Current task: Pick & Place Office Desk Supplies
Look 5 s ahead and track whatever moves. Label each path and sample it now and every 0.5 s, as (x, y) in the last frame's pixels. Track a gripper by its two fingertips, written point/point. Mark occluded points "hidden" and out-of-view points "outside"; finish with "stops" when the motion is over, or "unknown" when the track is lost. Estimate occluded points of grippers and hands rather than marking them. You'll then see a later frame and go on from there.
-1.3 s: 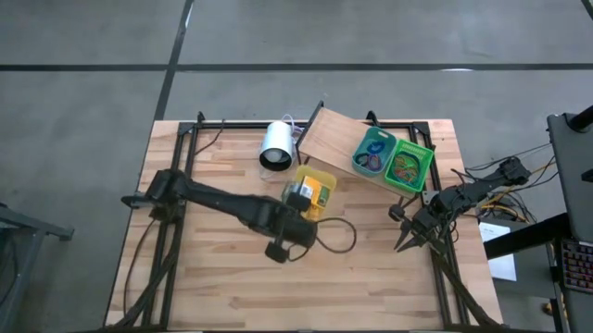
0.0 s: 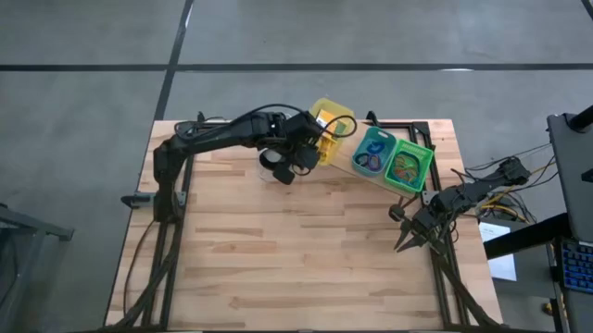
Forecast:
robot's left gripper: (310, 159)/(309, 159) (322, 152)/(322, 153) (319, 153)/(319, 153) (316, 156)/(316, 156) (318, 153)/(316, 157) (320, 150)/(317, 156) (322, 146)/(320, 152) (321, 151)/(316, 160) (315, 162)/(312, 174) (301, 194)/(300, 198) (284, 214)/(284, 214)

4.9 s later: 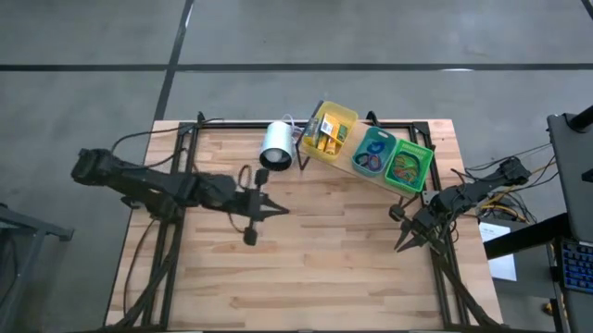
robot's left gripper: (292, 211)/(292, 211) (253, 216)/(253, 216) (226, 214)/(226, 214) (229, 216)/(229, 216) stops

